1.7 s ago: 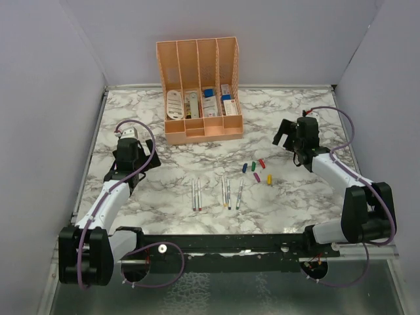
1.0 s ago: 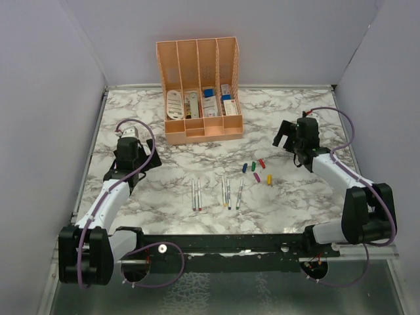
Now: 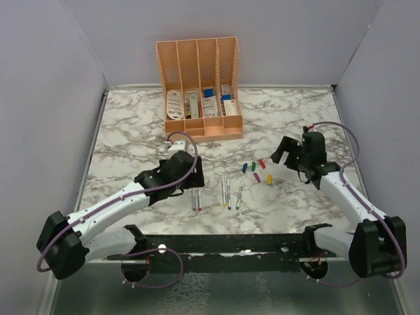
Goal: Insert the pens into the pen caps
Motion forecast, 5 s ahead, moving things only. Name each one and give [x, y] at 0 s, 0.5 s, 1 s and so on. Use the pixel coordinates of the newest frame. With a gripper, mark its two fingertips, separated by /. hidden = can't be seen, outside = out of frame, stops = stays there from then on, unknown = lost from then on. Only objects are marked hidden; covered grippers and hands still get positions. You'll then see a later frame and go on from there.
robot's left gripper: [180, 179]/[203, 177] [176, 191]/[199, 191] [167, 198]/[182, 196] [179, 194]/[193, 193] [185, 192]/[198, 192] [187, 192]/[197, 192] [187, 195]/[196, 195] [188, 198]/[196, 198] stops

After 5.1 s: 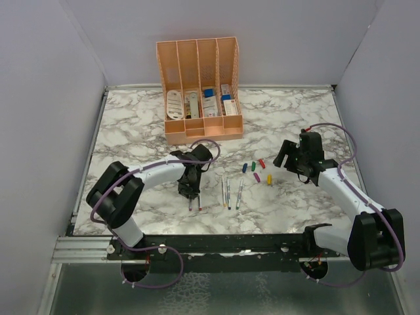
white pen with purple end: [191, 195] [192, 195] [192, 195] [192, 195] [188, 189] [188, 176] [198, 167] [206, 164] [208, 163] stops
robot's left gripper: [189, 198]/[194, 199] [191, 199]/[193, 200] [191, 200]/[193, 200] [190, 199]/[192, 199] [184, 191]/[187, 192] [186, 179]/[188, 179] [198, 170]/[200, 170] [207, 166]/[209, 167] [209, 165]/[211, 165] stops
robot's right gripper: [275, 161]/[292, 167] [275, 161]/[292, 167] [275, 161]/[291, 167] [277, 167]/[280, 168] [267, 170]/[273, 171] [258, 173]/[265, 173] [256, 176]/[263, 175] [255, 177]/[261, 176] [254, 177]/[260, 176] [254, 174]/[256, 174] [258, 175]/[259, 175]

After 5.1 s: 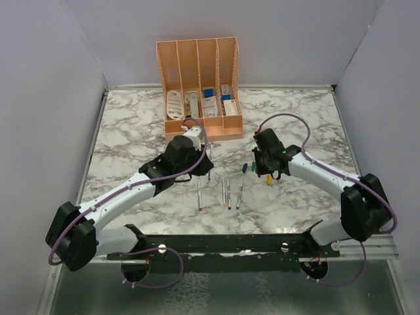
white pen with purple end: [211, 162] [222, 161] [241, 156] [245, 156] [244, 155] [244, 155] [243, 154] [241, 155] [239, 154] [238, 153] [234, 153]
purple pen cap: [259, 173] [253, 144] [249, 127] [249, 127] [247, 129] [247, 132] [244, 137] [241, 139] [240, 139] [238, 138] [235, 138]
robot's left gripper: [211, 165]/[213, 165] [222, 167]/[224, 168] [243, 158]/[244, 159] [245, 160]/[247, 160] [245, 158]/[246, 159] [245, 158]/[246, 159] [244, 157]/[246, 158] [242, 157]/[243, 157] [239, 154]/[240, 155] [238, 153]/[239, 154] [233, 154]/[235, 155]
robot's right gripper: [258, 171]/[259, 170] [252, 142]/[254, 142] [249, 124]/[250, 124] [249, 124]/[250, 124] [247, 127]/[248, 127] [246, 129]/[247, 129] [244, 135]/[245, 135] [240, 138]/[242, 138] [239, 138]/[240, 137] [238, 139]/[239, 138] [235, 140]/[238, 139]

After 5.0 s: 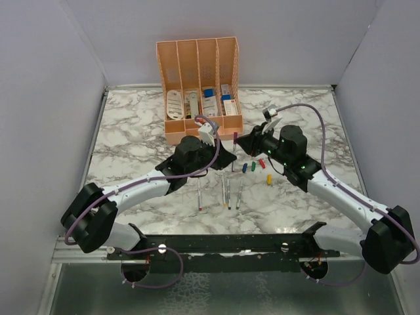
white pen with purple end: [234, 153] [215, 157] [182, 169] [178, 167] [179, 164] [179, 163] hidden [179, 163] stops
purple pen cap: [235, 138] [215, 142] hidden hidden hidden hidden hidden [180, 151] stops
robot's left gripper: [234, 155]/[235, 155] [215, 160]/[216, 160] [182, 172]/[184, 171] [178, 169]/[179, 169] [176, 164]/[184, 164] [179, 153]/[187, 152] [195, 179]/[203, 179] [198, 191]/[206, 191] [194, 198]/[204, 198] [194, 198]/[203, 199] [194, 199]/[200, 199]
robot's right gripper: [235, 140]/[238, 138] [237, 131]/[243, 129] [242, 144]/[249, 143] [243, 153]/[250, 153] [244, 153]/[251, 152] [245, 154]/[252, 154] [255, 156]/[263, 156] [268, 154]/[276, 156] stops

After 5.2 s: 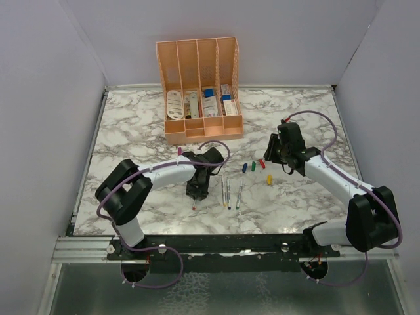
white pen with red end: [198, 194] [199, 194] [200, 192] [201, 190] [204, 183] [208, 175] [211, 170] [213, 167] [222, 164] [238, 159] [247, 157]
red pen cap: [262, 163] [262, 163] [262, 163] [262, 163] [262, 163] [262, 163] [262, 163] [262, 159] [260, 145] [254, 134] [253, 132]
robot's left gripper: [195, 199]/[201, 199] [197, 200]/[198, 200] [198, 200]/[199, 201] [199, 195]/[200, 195] [205, 180]/[206, 181] [208, 176]/[209, 176] [210, 173]/[211, 174] [212, 172]/[213, 172] [223, 169]/[225, 169] [242, 163]/[242, 163] [247, 164]/[248, 164]
robot's right gripper: [266, 155]/[273, 156] [266, 154]/[273, 156] [266, 155]/[273, 156] [265, 160]/[271, 161] [264, 163]/[270, 163] [261, 164]/[268, 164] [259, 163]/[265, 163] [261, 161]/[263, 161] [259, 138]/[260, 138] [251, 136]/[252, 136] [252, 130]/[253, 130]

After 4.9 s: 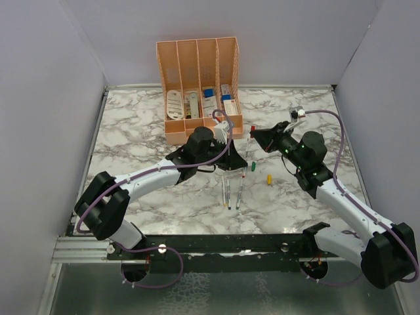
white pen with red end: [247, 157] [247, 157] [248, 158] [248, 158] [248, 157] [248, 157] [247, 157] [246, 155] [242, 153] [227, 156] [201, 165]
red pen cap: [253, 132] [253, 131] [252, 132] [252, 135] [250, 138] [249, 141] [249, 141] [247, 139] [243, 138] [237, 136] hidden
robot's left gripper: [246, 164]/[247, 164] [248, 165]/[248, 165] [248, 166]/[249, 166] [248, 166]/[249, 166] [248, 165]/[249, 165] [248, 161]/[249, 161] [247, 160]/[248, 160] [245, 158]/[246, 158] [243, 156]/[244, 156] [233, 158]/[234, 158] [203, 170]/[204, 170]
robot's right gripper: [252, 131]/[253, 131] [252, 130]/[253, 130] [252, 131]/[253, 131] [251, 134]/[253, 134] [250, 138]/[251, 138] [249, 141]/[250, 141] [249, 142]/[250, 142] [247, 141]/[248, 141] [245, 138]/[246, 137] [239, 138]/[243, 137] [242, 140]/[247, 139]

